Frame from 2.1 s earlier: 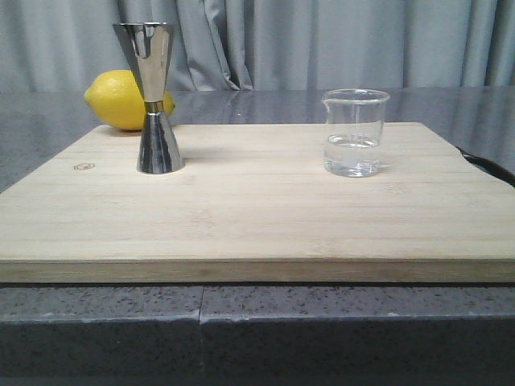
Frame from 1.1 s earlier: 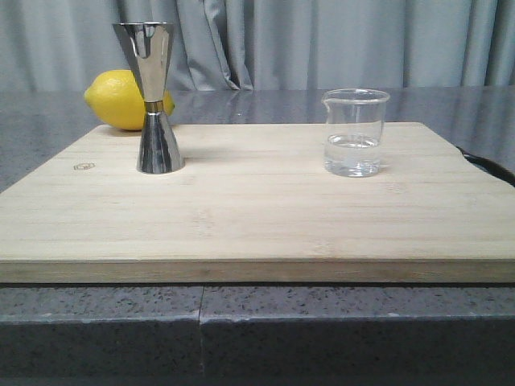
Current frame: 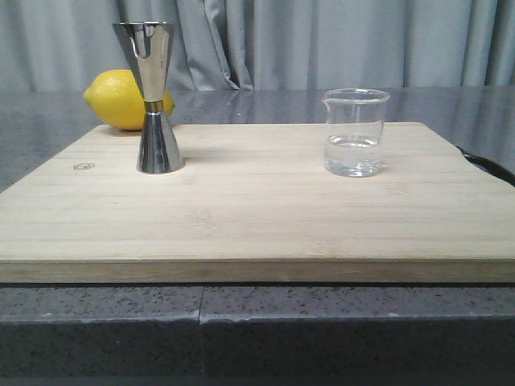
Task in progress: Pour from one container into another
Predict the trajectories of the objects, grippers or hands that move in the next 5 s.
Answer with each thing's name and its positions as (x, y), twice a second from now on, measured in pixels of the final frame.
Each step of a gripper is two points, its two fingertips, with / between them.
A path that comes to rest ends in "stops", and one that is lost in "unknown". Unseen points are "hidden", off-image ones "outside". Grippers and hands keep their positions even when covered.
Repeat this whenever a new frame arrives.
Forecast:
robot's left gripper: outside outside outside outside outside outside (51, 71)/(73, 69) (88, 72)/(92, 74) (144, 86)/(150, 92) (176, 110)/(186, 115) (177, 111)/(185, 114)

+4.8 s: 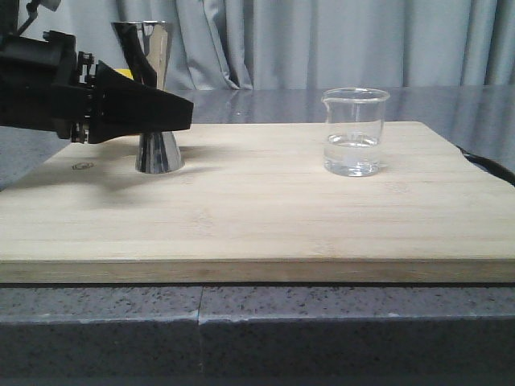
steel double-cone jigger: (152, 96) (152, 96) (153, 94) (159, 80) (172, 47) (198, 19) (224, 7) stops
robot's left gripper: (176, 111)/(186, 115) (178, 111)/(183, 114) (181, 98)/(186, 100) (178, 67)/(183, 68) (187, 24)/(191, 25) outside outside stops
robot's right gripper: outside outside outside outside outside outside outside outside outside (423, 69)/(490, 54) (343, 129)/(406, 113)

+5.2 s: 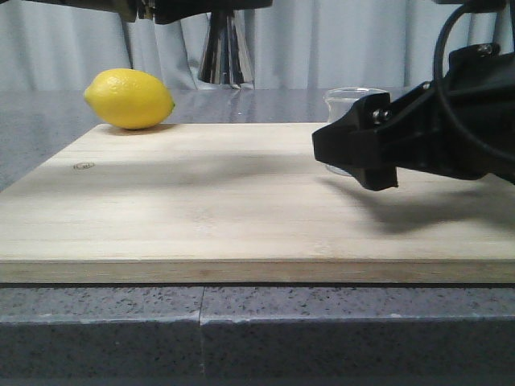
small clear glass beaker: (355, 132) (355, 132) (355, 109) (373, 14) hidden hidden hidden hidden hidden hidden hidden
robot's right gripper: (326, 142)/(386, 125) (312, 149)/(357, 135) (324, 138)/(360, 128) outside outside outside outside outside outside outside outside

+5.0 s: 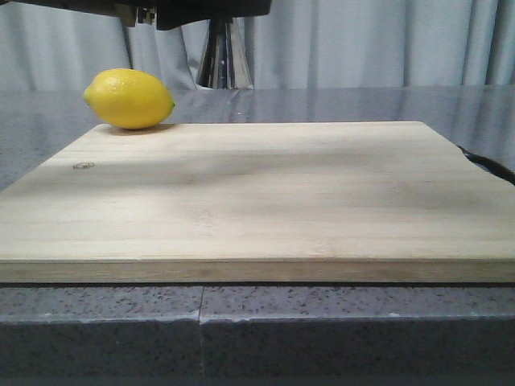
small clear glass beaker: hidden hidden hidden hidden hidden hidden hidden hidden hidden (431, 19) (401, 88)
robot's right gripper: outside outside outside outside outside outside outside outside outside (406, 32)/(435, 23) (374, 110)/(395, 98)

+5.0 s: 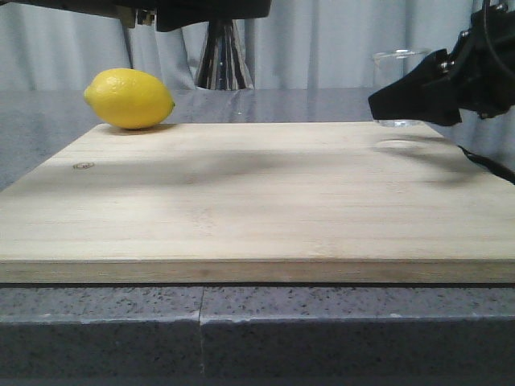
steel double-cone jigger: (222, 15) (222, 15) (222, 15) (222, 15) (222, 15) (222, 15) (239, 33) (247, 61) (245, 82) (245, 92) (245, 94)
small clear glass beaker: (401, 88) (400, 107) (400, 114) stops
robot's left gripper: outside outside outside outside outside outside (283, 3)/(289, 6) (280, 58)/(286, 61) (279, 84)/(284, 87) (279, 86)/(284, 90) (276, 86)/(287, 93)
robot's right gripper: (374, 110)/(395, 98) (369, 132)/(390, 121) (385, 132)/(420, 118) (426, 112)/(471, 100) (480, 38)/outside (483, 36)/outside (486, 36)/outside (488, 38)/outside (491, 40)/outside stops

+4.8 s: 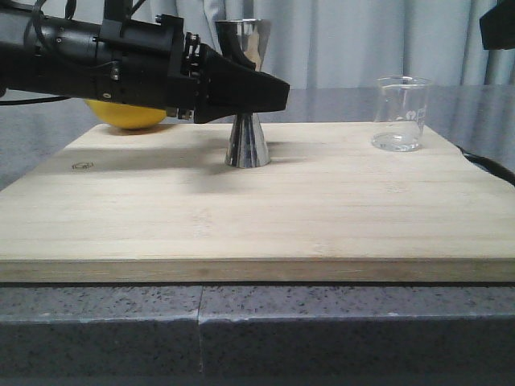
robot's left gripper: (277, 85)/(286, 91) (263, 80)/(274, 89) (179, 50)/(196, 63) outside outside outside outside stops
robot's right gripper: (493, 40)/outside (493, 40)/outside (493, 36)/outside (496, 26)/outside outside outside outside stops

